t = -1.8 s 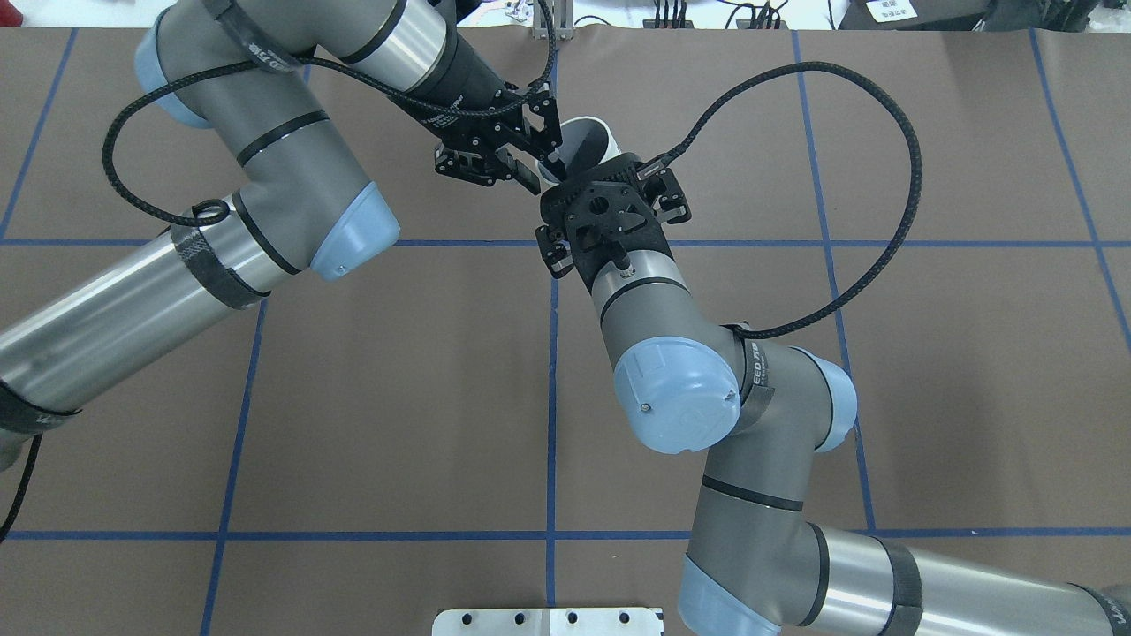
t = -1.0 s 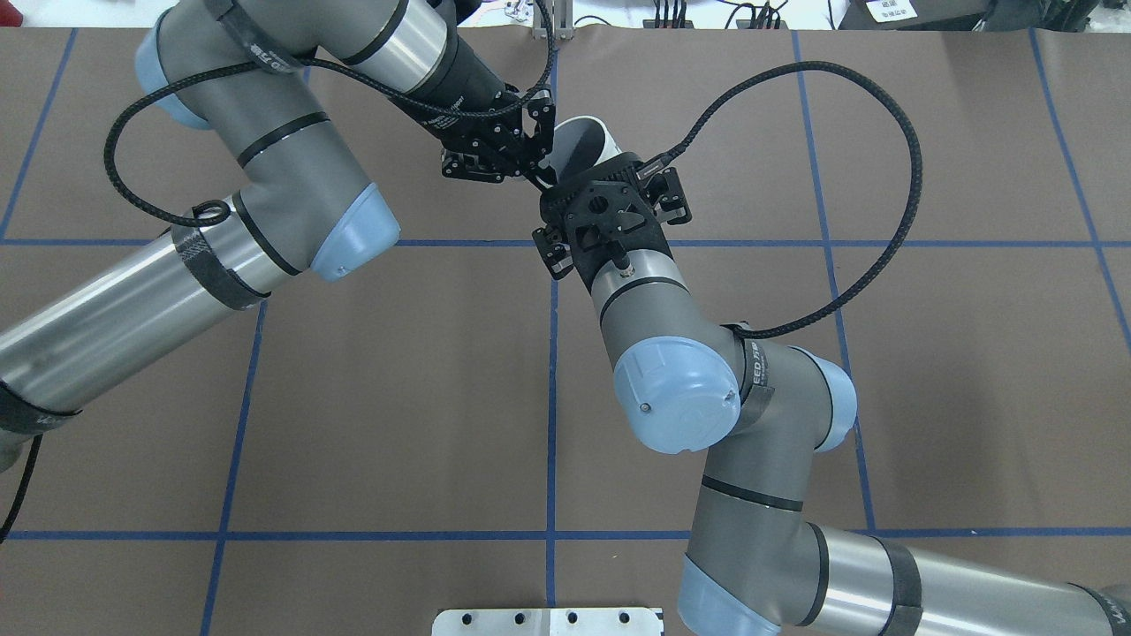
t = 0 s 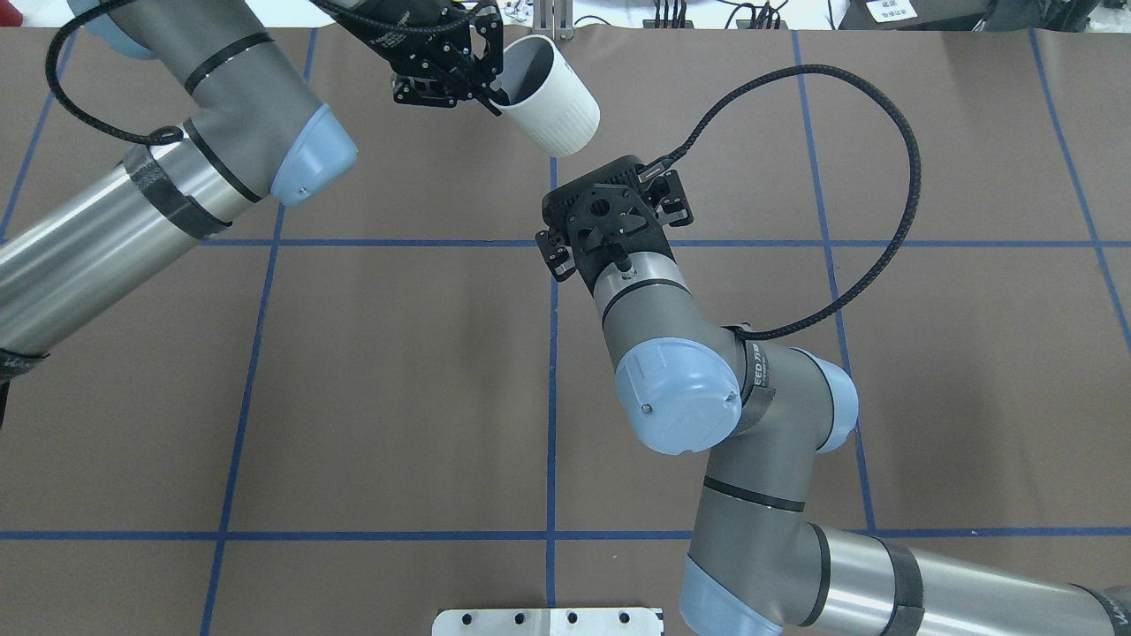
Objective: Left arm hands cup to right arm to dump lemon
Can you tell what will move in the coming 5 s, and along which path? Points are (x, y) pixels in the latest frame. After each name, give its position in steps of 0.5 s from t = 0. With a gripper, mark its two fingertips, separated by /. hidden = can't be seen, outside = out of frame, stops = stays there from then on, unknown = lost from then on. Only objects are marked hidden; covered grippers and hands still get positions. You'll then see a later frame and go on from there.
white mug: (548, 95) (461, 49) (345, 71) (225, 102) (130, 180) (84, 232) (89, 285) (86, 323) (85, 335) stops
robot's left gripper: (502, 110)/(505, 107) (423, 56)/(426, 53) (323, 35)/(327, 33) (188, 93)/(191, 93) (88, 175)/(91, 175) (41, 228)/(45, 228) (49, 280)/(52, 280) (43, 320)/(51, 321) (17, 310)/(73, 314) outside/(35, 238) outside
robot's right gripper: (563, 205)/(637, 170) (565, 200)/(638, 164) (597, 167)/(671, 131) (631, 136)/(705, 97) (713, 92)/(784, 55) (864, 82)/(932, 58) (939, 91)/(1013, 73) (976, 112)/(1057, 100) (1022, 131)/(1106, 121) (1081, 140)/outside outside

